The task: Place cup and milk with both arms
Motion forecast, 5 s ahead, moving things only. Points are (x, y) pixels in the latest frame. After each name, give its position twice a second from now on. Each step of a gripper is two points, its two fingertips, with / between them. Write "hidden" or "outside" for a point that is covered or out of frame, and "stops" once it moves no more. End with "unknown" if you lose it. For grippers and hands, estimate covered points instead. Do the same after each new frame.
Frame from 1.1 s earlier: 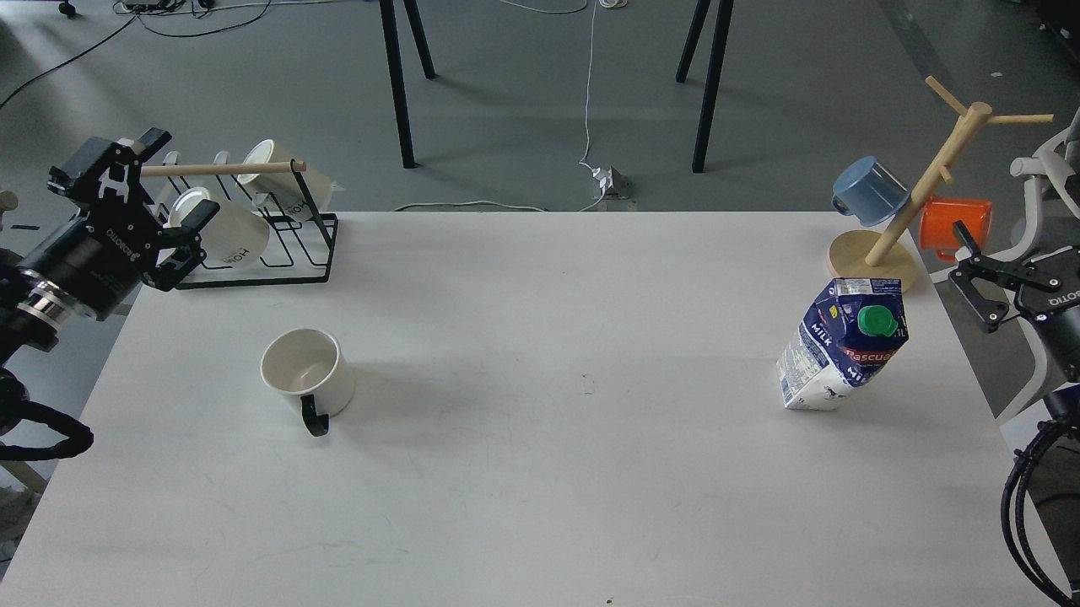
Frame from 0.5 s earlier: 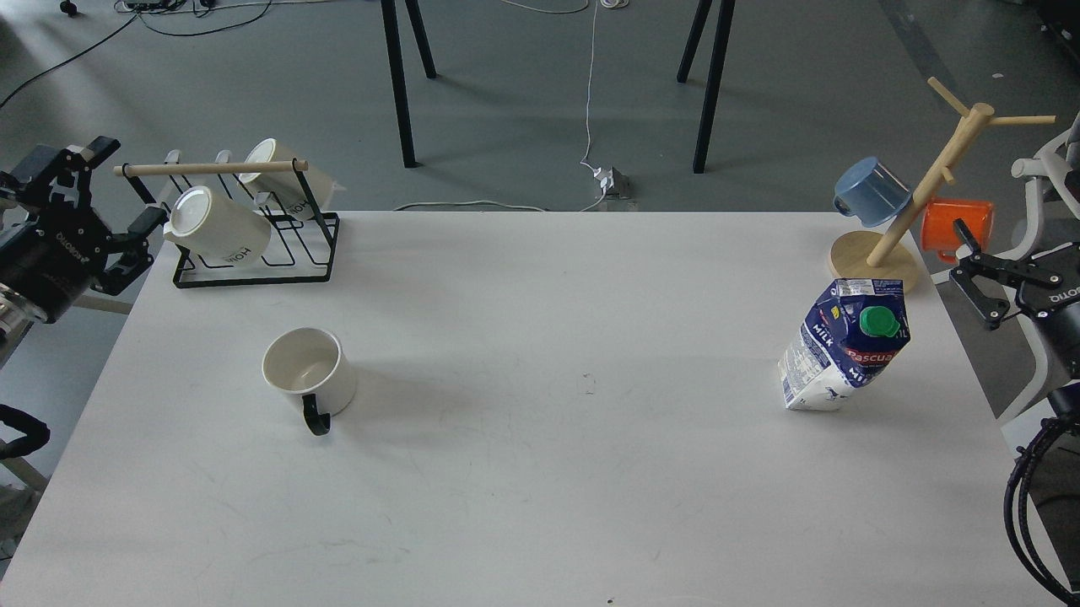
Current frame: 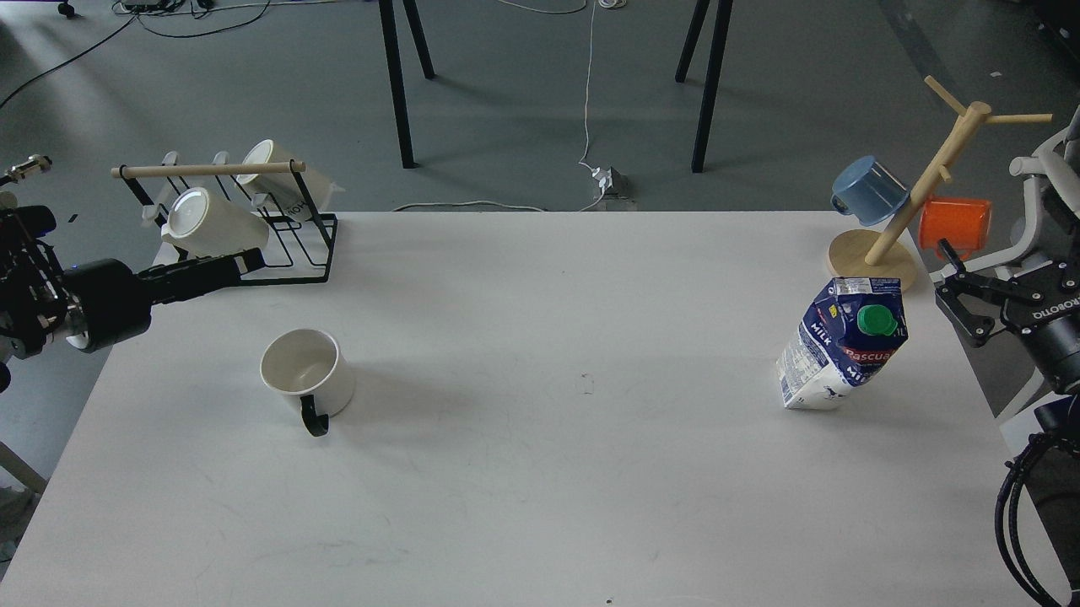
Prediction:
white mug with black handle: (309, 376) (309, 376) (309, 376) (309, 376) (400, 335) (493, 359) (504, 397) (509, 385) stops
robot's left gripper: (251, 309)/(197, 297) (288, 389)/(241, 357) (284, 399)/(256, 382) (260, 392)/(260, 392) (356, 347)/(356, 347) (451, 374)/(449, 372) (468, 413)/(450, 397) (489, 380)/(452, 360) (383, 185)/(371, 223) (369, 209)/(360, 250) (364, 218)/(355, 259)
robot's right gripper: (1042, 206)/(943, 246) (1037, 217)/(940, 256) (1035, 226)/(940, 265) (1035, 235)/(940, 273) (1038, 241)/(943, 279) (1045, 241)/(949, 278) (1044, 248)/(948, 285) (1043, 256)/(948, 292) outside/(1008, 392) (922, 432)/(846, 448) (903, 389)/(828, 404)

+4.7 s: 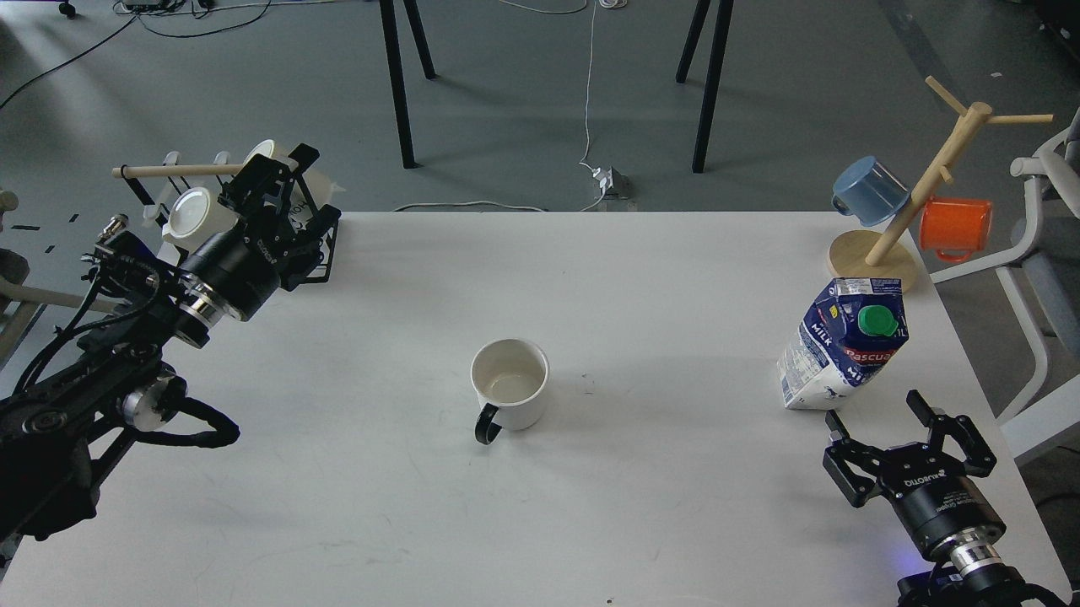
blue and white milk carton: (840, 344) (840, 344) (840, 344) (837, 343) (790, 325) (704, 332) (648, 349) (623, 358) (614, 359) stops
robot's left gripper: (369, 212)/(360, 253) (360, 222)/(351, 263) (357, 233)/(347, 273) (356, 241)/(346, 281) (354, 249)/(345, 289) (351, 258)/(342, 298) (351, 260)/(341, 300) (350, 260)/(340, 300) (350, 261)/(340, 301) (349, 262)/(339, 302) (311, 228)/(307, 271)
robot's right gripper: (904, 401)/(829, 416) (906, 369)/(830, 384) (892, 342)/(819, 356) (859, 340)/(835, 344) (839, 319)/(819, 324) (709, 326)/(691, 333) (668, 355)/(650, 363) (641, 354)/(617, 366) (664, 355)/(602, 389) (723, 391)/(660, 432) (1002, 260)/(911, 293)

